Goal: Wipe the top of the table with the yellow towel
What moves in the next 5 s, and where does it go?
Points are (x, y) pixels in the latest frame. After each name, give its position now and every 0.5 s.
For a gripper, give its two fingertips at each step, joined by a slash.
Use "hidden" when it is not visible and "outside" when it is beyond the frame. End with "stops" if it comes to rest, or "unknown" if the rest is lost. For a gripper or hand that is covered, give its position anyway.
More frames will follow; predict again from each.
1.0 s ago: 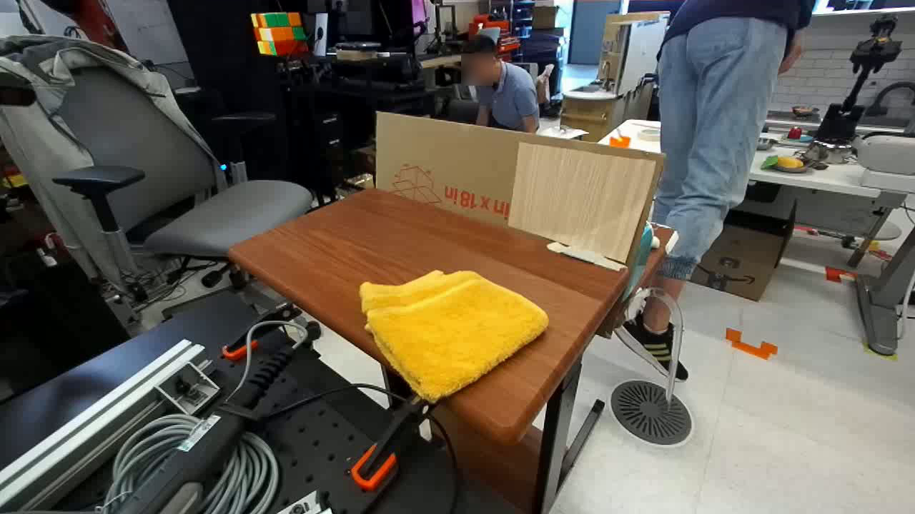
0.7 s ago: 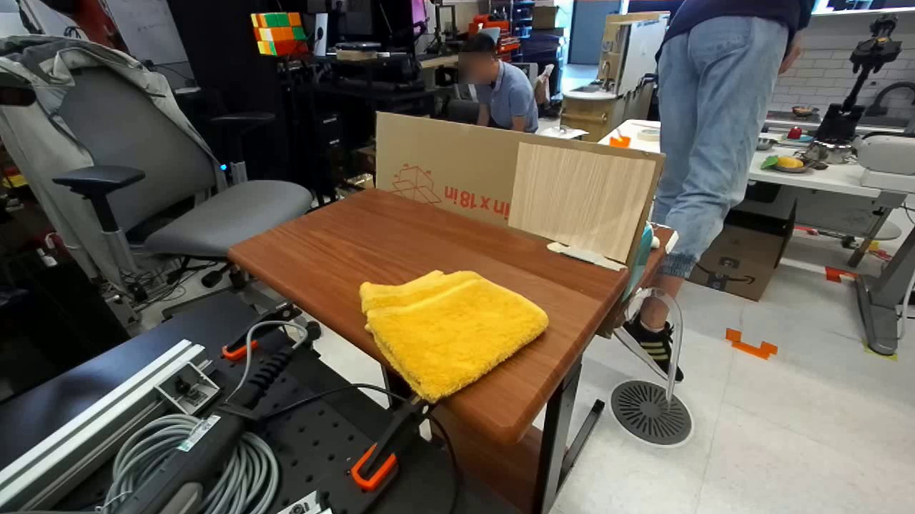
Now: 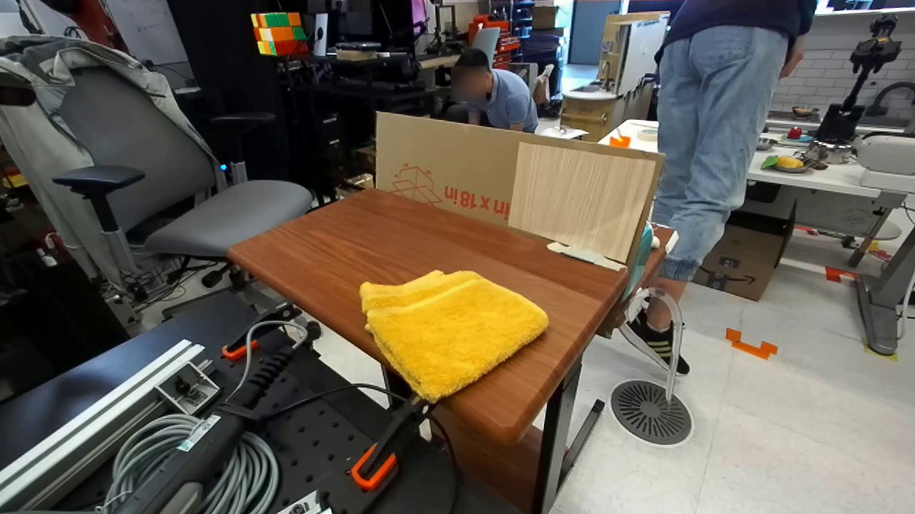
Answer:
yellow towel: (450, 328) (450, 328) (450, 328) (452, 329) (453, 329) (449, 327) (369, 284) (344, 268) (355, 267) (342, 233) (343, 220)
gripper: outside (414, 107)/(375, 103) (431, 187)/(398, 165) (430, 210)/(411, 174) (432, 328)/(427, 285) (435, 369)/(427, 326) (368, 304)/(348, 278) (351, 271)/(329, 250) (361, 294)/(348, 264) (348, 263)/(333, 232) (352, 247)/(336, 217)

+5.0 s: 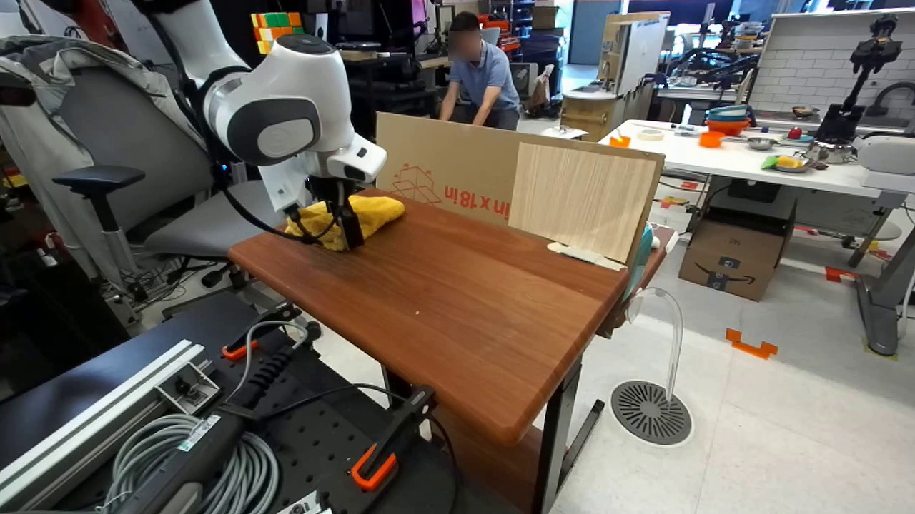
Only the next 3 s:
yellow towel: (343, 220) (397, 224) (469, 260) (527, 303) (455, 300) (375, 282) (327, 258)
gripper: (352, 247)/(336, 217) (402, 247)/(390, 216) (457, 289)/(452, 251) (516, 354)/(517, 304) (442, 347)/(443, 300) (373, 323)/(368, 283) (331, 287)/(315, 257)

